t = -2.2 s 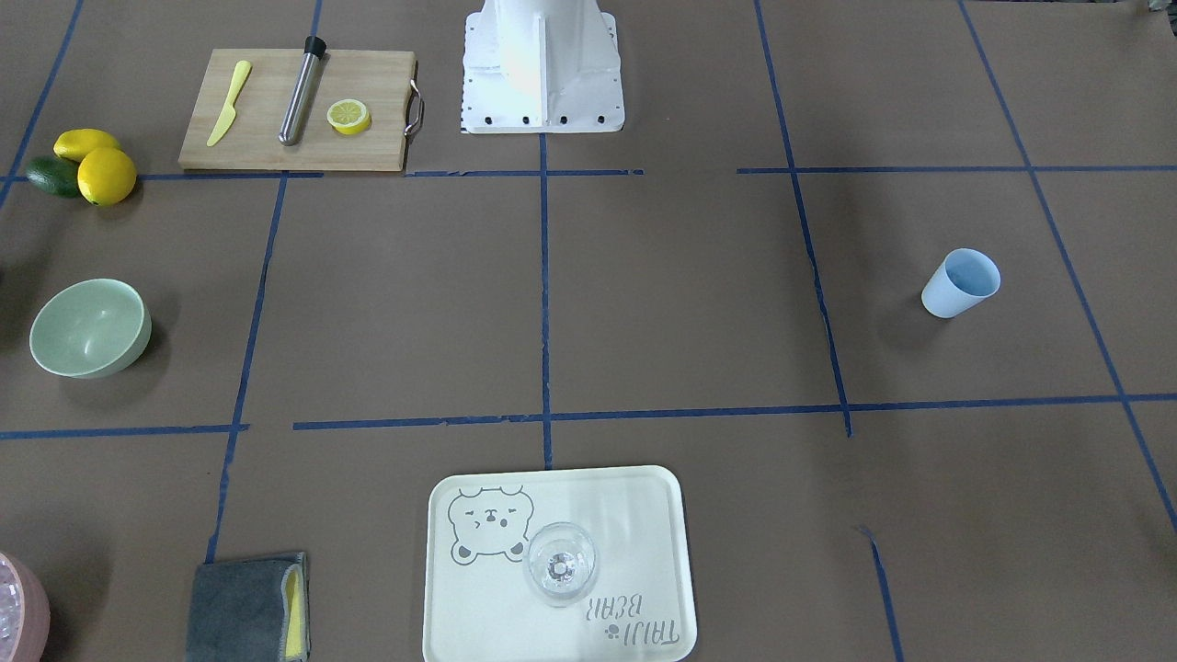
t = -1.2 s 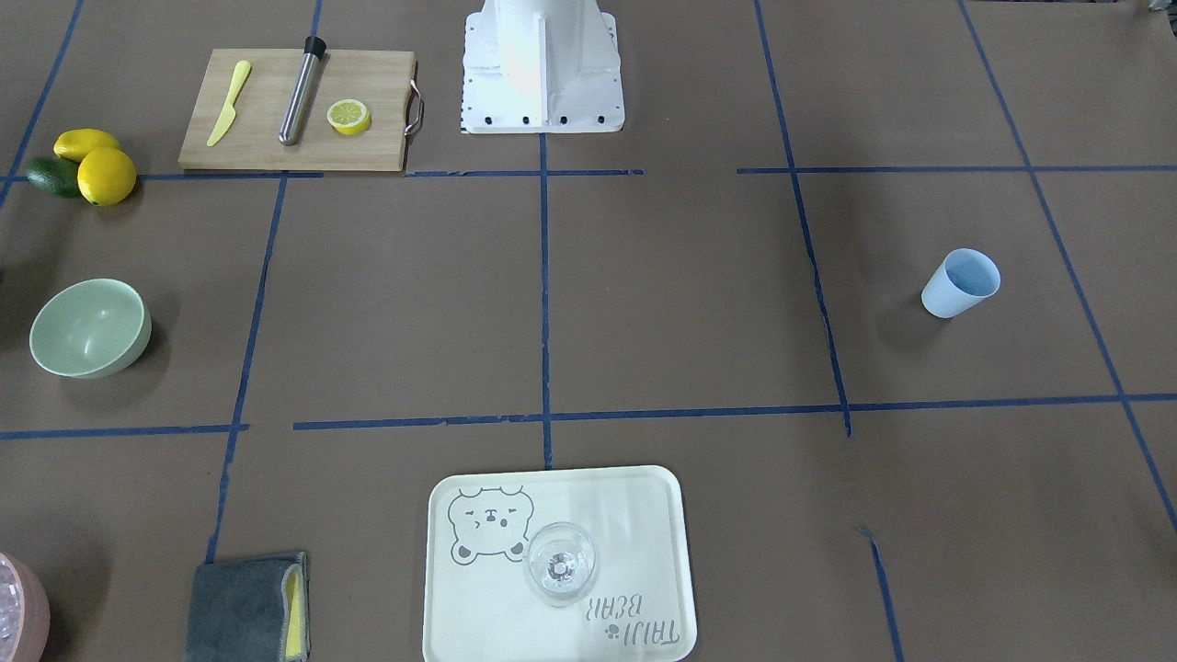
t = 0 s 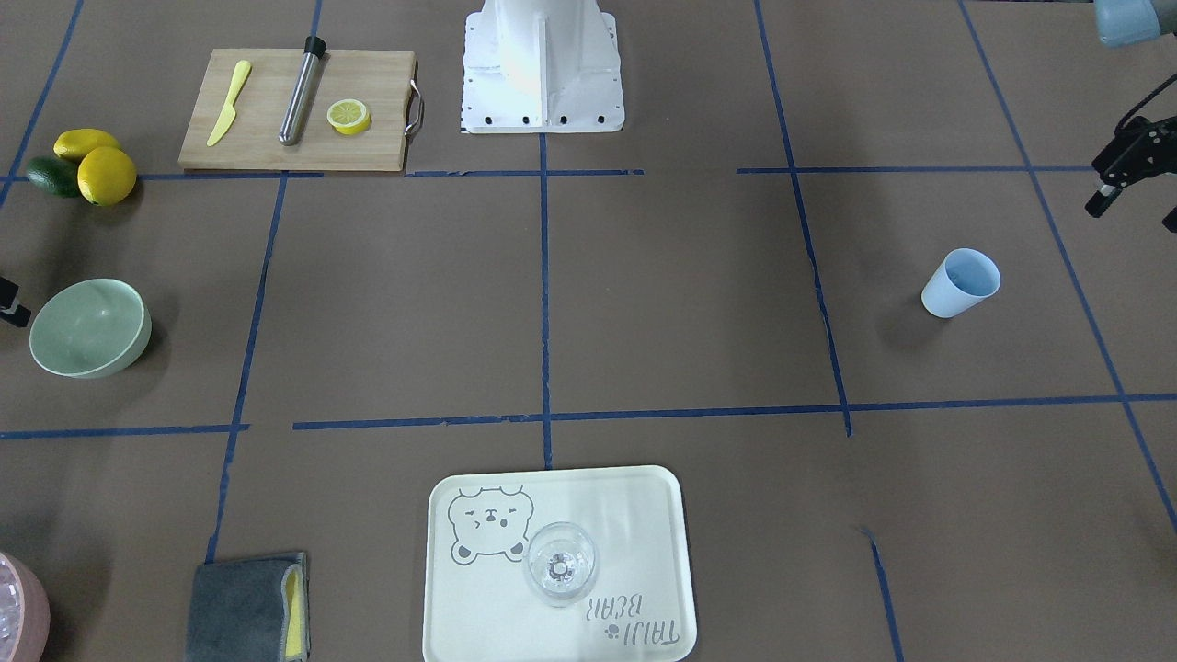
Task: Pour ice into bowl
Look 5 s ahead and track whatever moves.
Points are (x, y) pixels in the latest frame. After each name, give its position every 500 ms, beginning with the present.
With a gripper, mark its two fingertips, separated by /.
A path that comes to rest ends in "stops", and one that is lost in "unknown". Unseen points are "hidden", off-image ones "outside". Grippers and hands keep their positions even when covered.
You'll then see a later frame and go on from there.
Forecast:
green bowl: (90, 329) (90, 329) (90, 329) (101, 319) (124, 299) (248, 285) (390, 271) (513, 267) (601, 280) (689, 293) (696, 296)
robot's left gripper: (1167, 227)/(1096, 213) (1130, 185)/(1063, 178) (1120, 184)/(1054, 179) (1120, 179)/(1055, 174) (1095, 184)/(1031, 183) (1035, 185)/(975, 185) (1008, 187)/(948, 188) (987, 207)/(930, 210) (979, 219)/(923, 222) (968, 224)/(913, 228) (962, 231)/(908, 235)
robot's right gripper: (24, 321)/outside (66, 328)/outside (80, 337)/(16, 340) (82, 339)/(56, 339) (95, 313)/(91, 313) (156, 290)/(153, 291) (338, 284)/(334, 284) (492, 251)/(488, 251) (630, 278)/(626, 277) (655, 293)/(651, 293) (661, 295)/(629, 290)

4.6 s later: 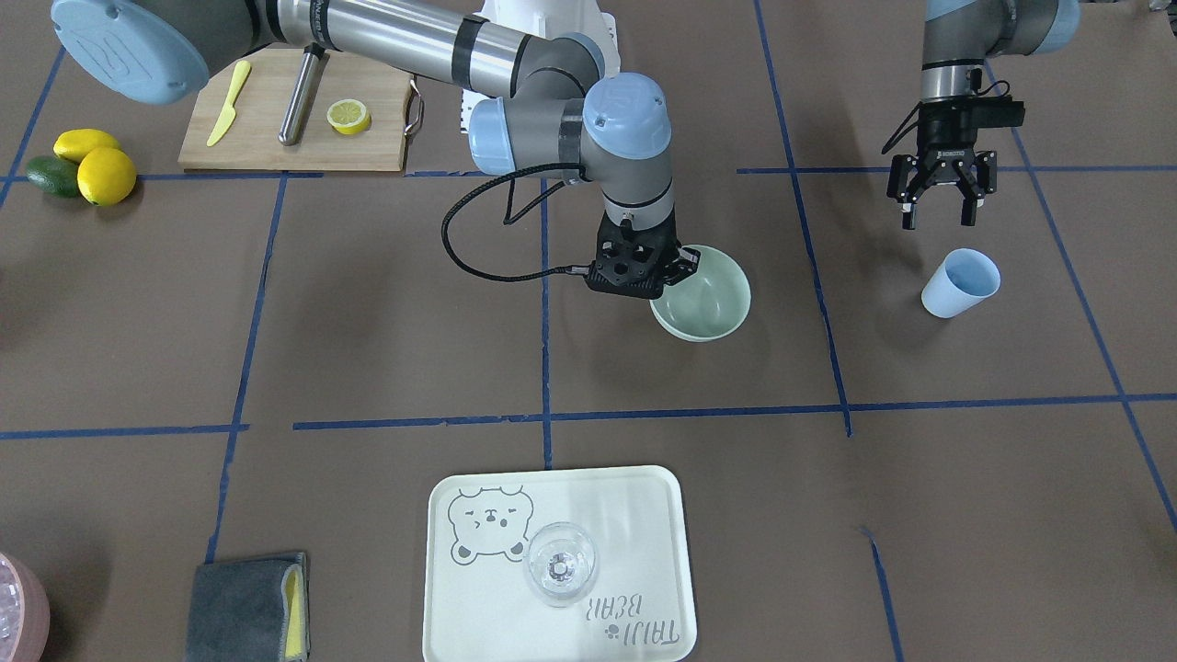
light blue cup: (960, 283) (960, 283) (960, 283) (960, 283) (960, 283) (960, 283) (958, 287) (961, 288) (947, 285) (929, 280) (911, 275)
robot's left gripper: (966, 225)/(911, 229) (962, 233)/(908, 237) (967, 241)/(912, 246) (967, 248)/(911, 254) (976, 256)/(920, 263) (981, 268)/(924, 277) (981, 293)/(923, 304) (989, 298)/(933, 309) (983, 304)/(939, 312) (980, 295)/(930, 301) (945, 294)/(890, 298)
robot's right gripper: (654, 293)/(650, 292) (665, 295)/(626, 288) (683, 286)/(622, 276) (687, 280)/(625, 271) (667, 274)/(604, 265) (597, 296)/(534, 286) (581, 309)/(517, 299) (584, 308)/(519, 298) (585, 308)/(520, 298) (555, 298)/(491, 289) (517, 283)/(454, 278)

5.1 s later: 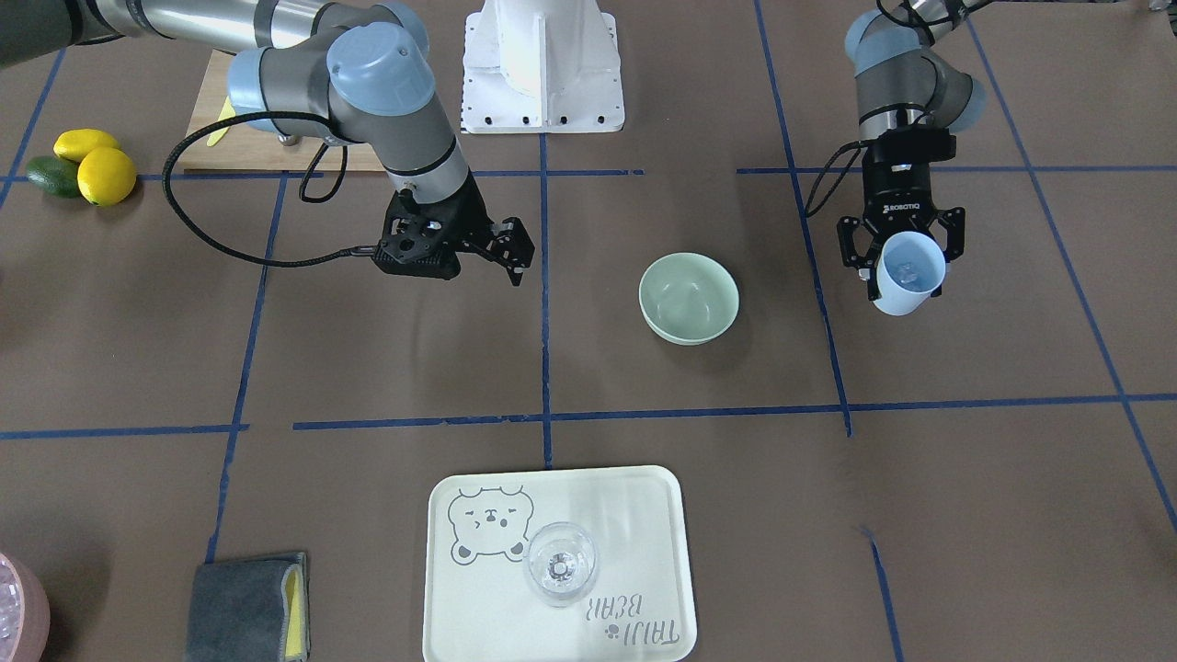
light blue cup: (907, 274) (866, 279) (826, 284) (785, 288) (781, 282) (779, 276) (780, 274) (784, 274) (787, 274) stops
clear ice cubes: (905, 279) hidden hidden hidden hidden hidden hidden hidden (682, 305) stops
robot's left gripper: (935, 296)/(879, 299) (890, 300)/(832, 303) (862, 311)/(807, 319) (826, 309)/(775, 320) (801, 296)/(758, 309) (803, 288)/(773, 305) (804, 284)/(792, 301) (804, 282)/(798, 300) (803, 281)/(798, 299) (808, 280)/(807, 297) (806, 275)/(812, 291)

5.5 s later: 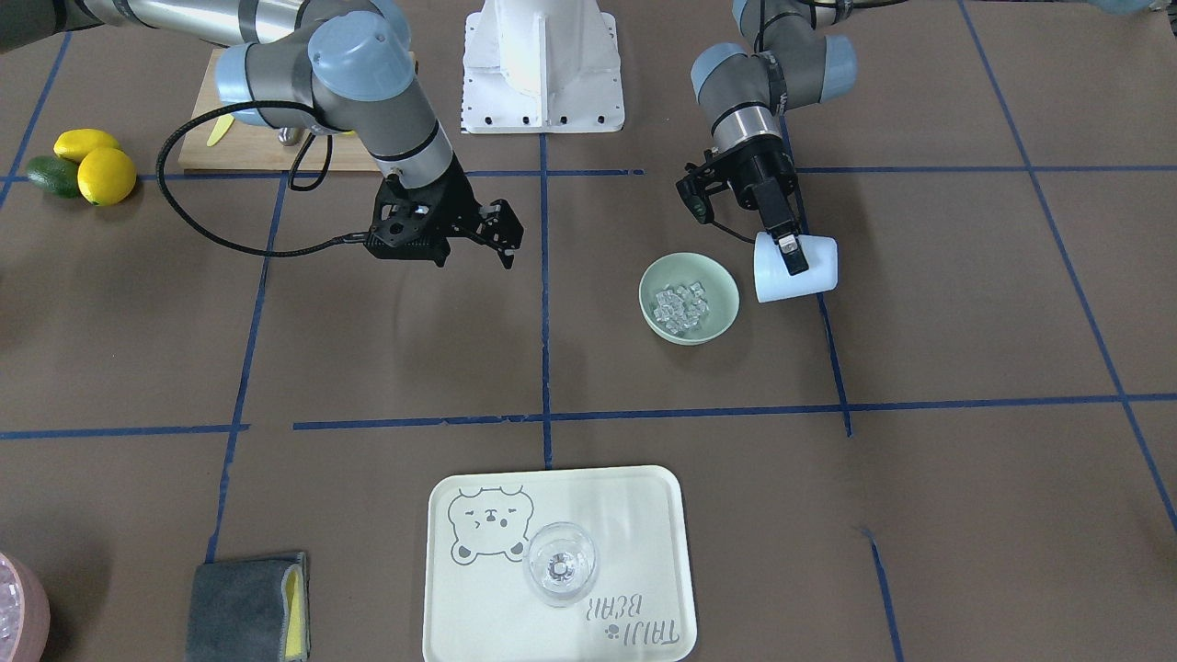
light blue cup: (794, 267) (832, 263) (870, 259) (913, 252) (961, 240) (1010, 229) (1031, 223) (1022, 226) (1015, 229) (999, 238) (978, 252)
robot's left gripper: (805, 273)/(814, 289) (810, 273)/(818, 289) (858, 268)/(860, 285) (965, 250)/(954, 270) (1056, 234)/(1028, 258) (1072, 234)/(1030, 256) (1066, 235)/(1013, 252) (1059, 241)/(1000, 252) (1044, 249)/(988, 251) (1025, 257)/(975, 254) (995, 275)/(950, 271)
robot's right gripper: (507, 264)/(445, 263) (509, 263)/(447, 262) (513, 261)/(451, 260) (518, 256)/(456, 256) (526, 250)/(466, 249) (529, 248)/(469, 247) (530, 248)/(470, 247) (531, 247)/(471, 247) (531, 246)/(471, 246) stops

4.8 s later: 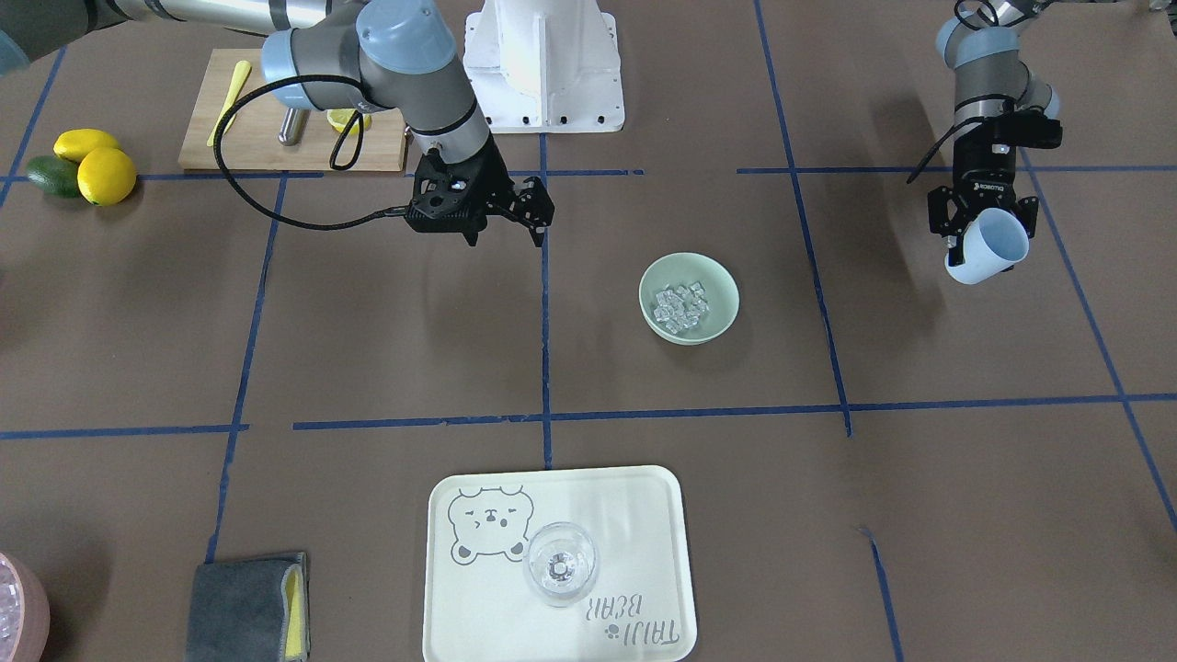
light blue cup: (986, 246) (964, 262) stops
robot's left gripper: (1005, 269)/(959, 264) (981, 285)/(936, 282) (972, 289)/(927, 286) (968, 290)/(924, 287) (975, 286)/(919, 283) (971, 285)/(912, 280) (975, 283)/(916, 278) (975, 280)/(916, 274) (981, 267)/(924, 258) (974, 251)/(919, 239) (982, 219)/(928, 203)
robot's right gripper: (537, 243)/(477, 243) (544, 240)/(483, 240) (545, 239)/(485, 239) (545, 239)/(485, 239) (545, 240)/(484, 240) (546, 239)/(485, 239) (546, 237)/(486, 238) (560, 236)/(500, 236) (594, 252)/(533, 250) (614, 264)/(553, 262) (643, 279)/(581, 275)

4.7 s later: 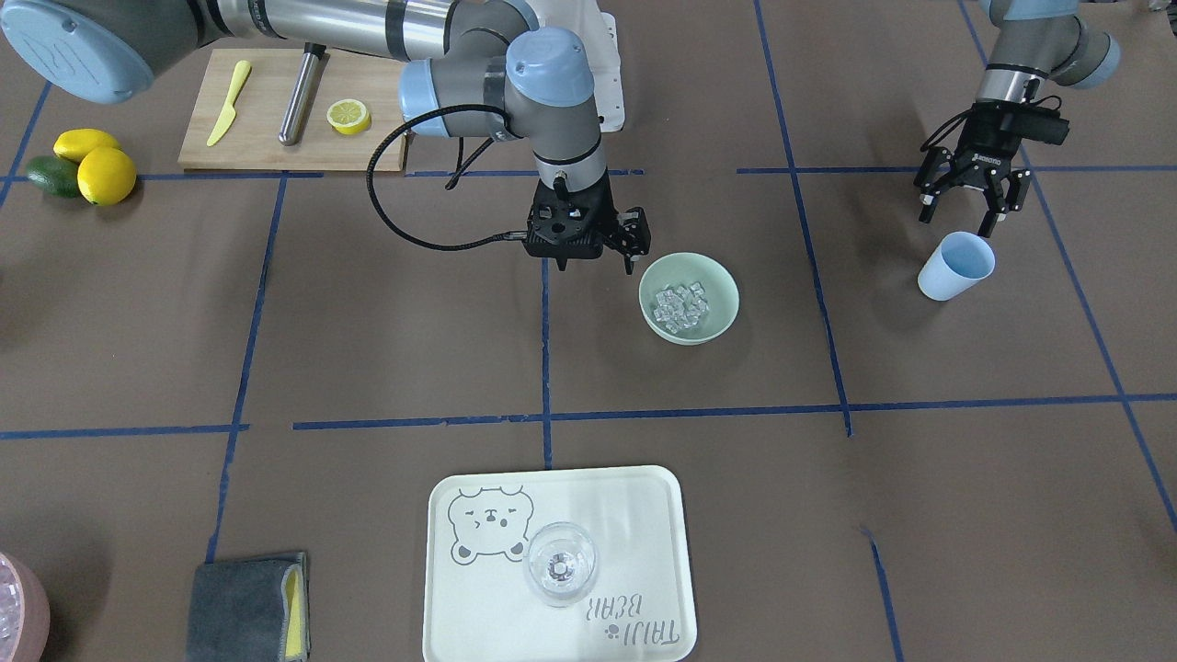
green bowl: (688, 300) (688, 300) (688, 300) (691, 293) (696, 280) (635, 271) (523, 267) (368, 280) (209, 295) (112, 303) (97, 303)
clear ice cubes: (680, 309) (680, 309) (680, 309) (682, 303) (686, 290) (627, 282) (521, 276) (377, 289) (229, 304) (138, 312) (125, 311)
robot's left gripper: (980, 237)/(925, 224) (984, 211)/(930, 195) (985, 198)/(931, 181) (989, 181)/(935, 162) (995, 171)/(940, 152) (1021, 203)/(954, 188) (1092, 257)/(1007, 246) (1164, 295)/(1071, 276) outside/(1098, 285) stops
robot's right gripper: (626, 270)/(565, 267) (659, 285)/(597, 281) (666, 298)/(606, 294) (642, 301)/(629, 300) (654, 287)/(651, 287) (607, 271)/(603, 271) (479, 272)/(475, 272) (316, 312)/(312, 312) (128, 329)/(124, 330) (58, 304)/(54, 304) (51, 303)/(42, 303)

